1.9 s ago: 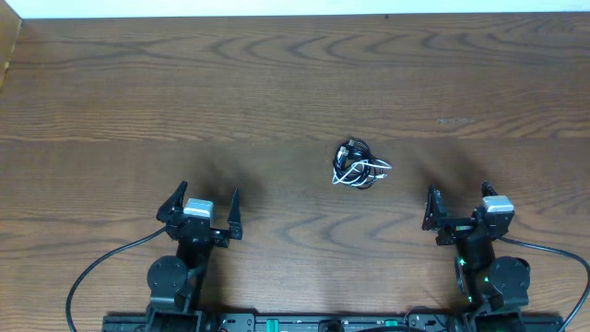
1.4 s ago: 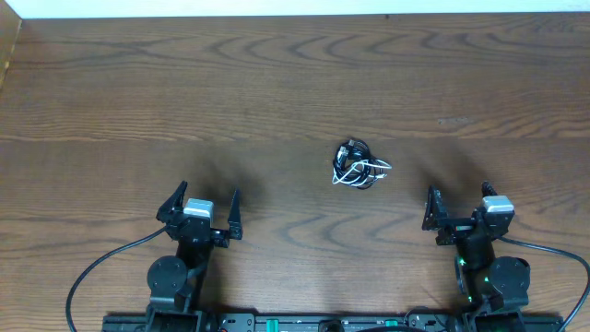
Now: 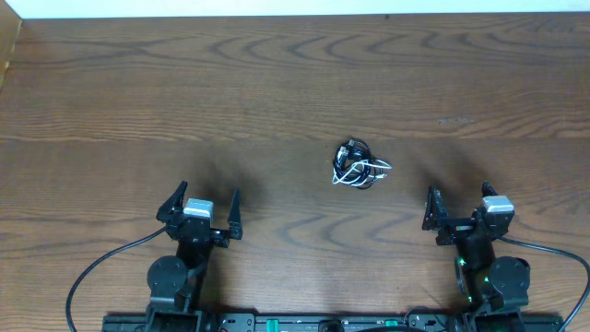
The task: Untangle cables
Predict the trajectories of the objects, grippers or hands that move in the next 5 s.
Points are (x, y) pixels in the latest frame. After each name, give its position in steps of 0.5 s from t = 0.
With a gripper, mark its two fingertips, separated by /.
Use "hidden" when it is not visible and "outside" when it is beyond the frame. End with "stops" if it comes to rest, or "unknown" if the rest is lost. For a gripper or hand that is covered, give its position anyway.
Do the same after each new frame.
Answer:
robot's left gripper: (188, 183)/(236, 192) (195, 185)/(241, 192) (205, 201)/(247, 206) (208, 191)/(251, 192) (214, 227)/(256, 222) (220, 217)/(260, 210) (228, 202)/(266, 193) (229, 171)/(268, 161) (240, 119)/(284, 115) (292, 138)/(333, 146) (318, 161)/(347, 170)
robot's right gripper: (431, 187)/(480, 184) (431, 187)/(478, 184) (424, 190)/(470, 189) (417, 171)/(463, 172) (410, 166)/(456, 162) (400, 165)/(443, 158) stops

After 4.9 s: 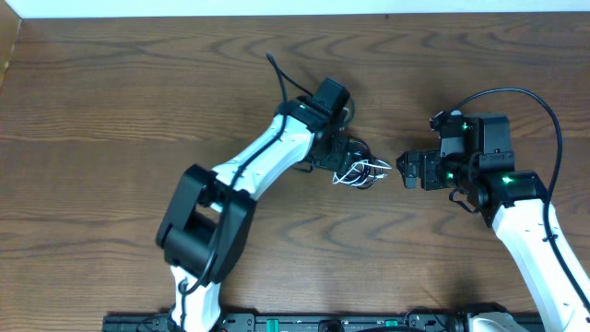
white cable: (360, 172) (352, 191) (340, 190) (342, 197) (343, 205) (345, 212) (362, 209) (360, 199) (348, 209) (341, 215) (331, 217)
long black cable: (356, 162) (359, 177) (343, 175) (344, 183) (346, 191) (350, 199) (359, 200) (351, 191) (347, 191) (341, 197) (342, 196)
short black cable: (354, 165) (356, 181) (341, 181) (343, 189) (344, 197) (347, 202) (362, 197) (361, 190) (349, 195) (345, 197) (342, 196)
robot's left gripper: (316, 156)/(346, 165) (339, 173)/(341, 174) (343, 165)/(344, 166) (364, 181)/(365, 182) (358, 183)/(359, 183) (341, 198)/(342, 198) (289, 192)/(291, 193) (267, 172)/(268, 172) (300, 170)/(301, 170) (271, 189)/(272, 190) (256, 176)/(257, 176)
robot's right gripper: (398, 162)/(440, 157) (398, 163)/(440, 158) (391, 166)/(431, 161) (376, 179)/(410, 175) (360, 194)/(386, 195) (376, 200)/(379, 201) (443, 208)/(443, 208) (444, 194)/(444, 194) (382, 185)/(382, 185) stops

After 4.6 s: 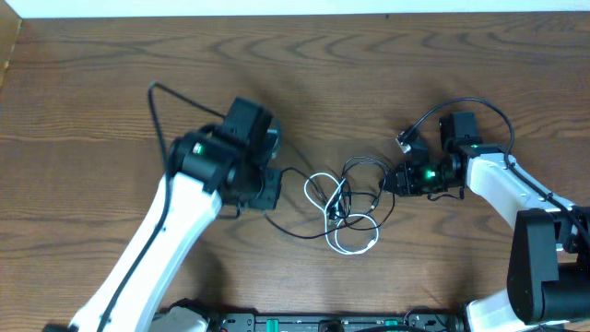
white cable: (340, 216) (329, 217) (336, 211) (337, 209) (335, 210) (328, 213) (333, 201) (343, 209) stops
long black cable: (340, 198) (343, 196) (353, 191) (357, 191) (359, 192) (359, 196) (362, 189) stops
short black cable: (345, 197) (341, 196) (346, 192) (348, 192) (346, 192) (340, 193) (319, 168) (338, 178) stops
robot's left gripper: (265, 195)/(267, 195) (251, 171)/(253, 171) (265, 155)/(287, 156) (312, 164)/(330, 167) (329, 177)/(346, 181) (317, 186)/(318, 186) (254, 151)/(255, 151) (252, 153)/(254, 153) (294, 184)/(300, 184) (314, 198)/(319, 198) (323, 195)/(329, 196)
robot's right gripper: (380, 185)/(380, 185) (390, 188)/(390, 188) (403, 190)/(403, 190) (403, 191)/(403, 191) (403, 191)/(403, 191) (405, 194)/(405, 194) (435, 205)/(435, 205) (395, 187)/(402, 188) (377, 190)/(394, 191) (395, 168)/(426, 170) (362, 165)/(386, 158)

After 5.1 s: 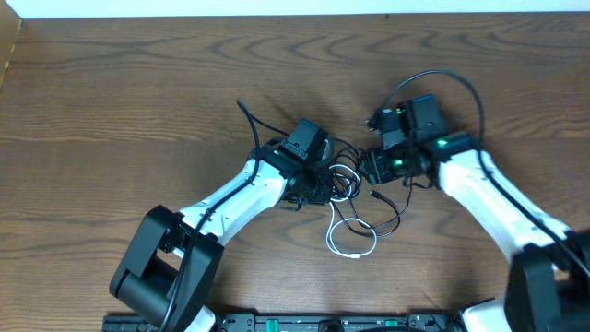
white cable: (345, 210) (345, 210) (344, 210) (345, 219) (346, 224) (348, 230) (348, 232) (349, 232) (348, 232) (311, 220) (275, 208)
long black cable: (366, 187) (368, 188) (365, 191) (378, 200) (380, 208) (382, 216) (383, 219) (384, 220) (383, 221) (372, 209) (360, 196)
short black cable: (342, 180) (344, 182) (343, 184) (350, 192) (355, 198) (359, 204) (360, 207) (361, 207) (360, 208) (335, 203) (309, 198)
robot's left gripper: (323, 195)/(329, 196) (322, 198)/(327, 198) (317, 206)/(323, 206) (328, 197)/(333, 197) (334, 197)/(341, 198) (340, 211)/(349, 212) (332, 206)/(343, 204) (341, 211)/(352, 208) (340, 210)/(341, 210) (268, 192)/(270, 192) (244, 174)/(246, 173)
robot's right gripper: (357, 167)/(377, 161) (343, 182)/(357, 178) (347, 182)/(347, 182) (359, 182)/(359, 182) (362, 193)/(362, 193) (368, 201)/(368, 201) (369, 202)/(369, 202) (370, 203)/(370, 203) (373, 205)/(373, 205) (418, 203)/(418, 203) (431, 190)/(431, 190)

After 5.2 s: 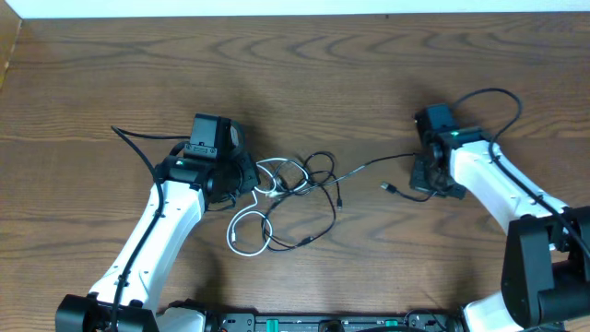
white cable: (261, 203) (261, 196) (262, 189) (288, 189) (301, 186) (304, 187) (305, 189) (307, 191) (312, 199) (320, 203) (329, 206)
long black cable: (355, 191) (383, 185) (412, 179) (378, 174) (360, 172) (356, 173) (355, 174) (353, 175) (352, 181) (355, 183) (359, 182)
short black cable: (299, 196) (289, 188) (279, 181) (300, 191) (310, 195) (311, 196) (312, 197) (313, 199) (315, 201) (323, 203) (336, 206)
robot's left gripper: (251, 177)/(253, 177) (215, 185)/(216, 184) (193, 165)/(195, 164) (285, 161)/(287, 161) (306, 155)/(307, 156) (315, 164)/(316, 165) (328, 175)/(329, 176) (323, 171)/(325, 172) (322, 171)/(324, 171) (310, 178)/(311, 179) (274, 168)/(275, 168)
robot's right gripper: (435, 188)/(435, 188) (520, 209)/(520, 209) (514, 184)/(514, 184) (414, 161)/(414, 161) (368, 186)/(394, 180) (343, 162)/(359, 161) (323, 162)/(334, 167) (315, 169)/(324, 173) (319, 176)/(320, 176) (372, 199)/(372, 199) (421, 190)/(421, 190)

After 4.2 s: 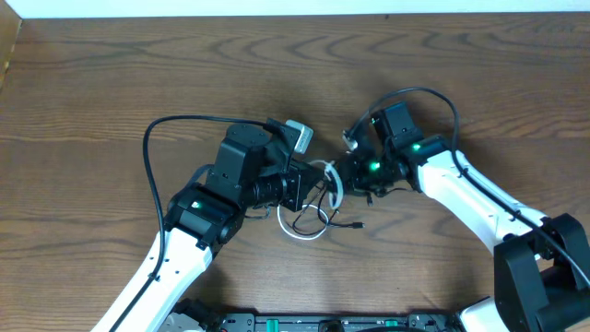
white cable: (314, 202) (324, 204) (333, 207) (342, 209) (340, 212) (335, 220) (317, 197) (308, 188) (312, 200) stops
long black cable: (352, 184) (356, 183) (360, 182) (364, 181) (364, 182) (360, 189) (346, 183) (342, 180) (352, 181) (352, 189) (349, 190)
short black cable: (315, 202) (329, 204) (342, 207) (355, 209) (355, 210) (350, 214) (334, 188) (331, 183) (346, 210) (349, 216) (349, 209)
robot's left gripper: (321, 172)/(322, 173) (295, 177)/(296, 177) (278, 171)/(280, 172) (292, 183)/(293, 184) (299, 190)/(301, 190) (299, 190)/(301, 190) (299, 190)/(301, 190) (308, 171)/(319, 174) (315, 171)/(326, 174) (289, 184)/(302, 186) (274, 185)/(288, 185)
robot's right gripper: (332, 189)/(332, 189) (402, 200)/(402, 200) (377, 183)/(377, 183) (354, 190)/(361, 188) (358, 211)/(364, 211) (341, 217)/(341, 217) (315, 183)/(315, 183) (332, 148)/(332, 148) (351, 143)/(351, 143) (353, 194)/(374, 180) (343, 199)/(345, 198)

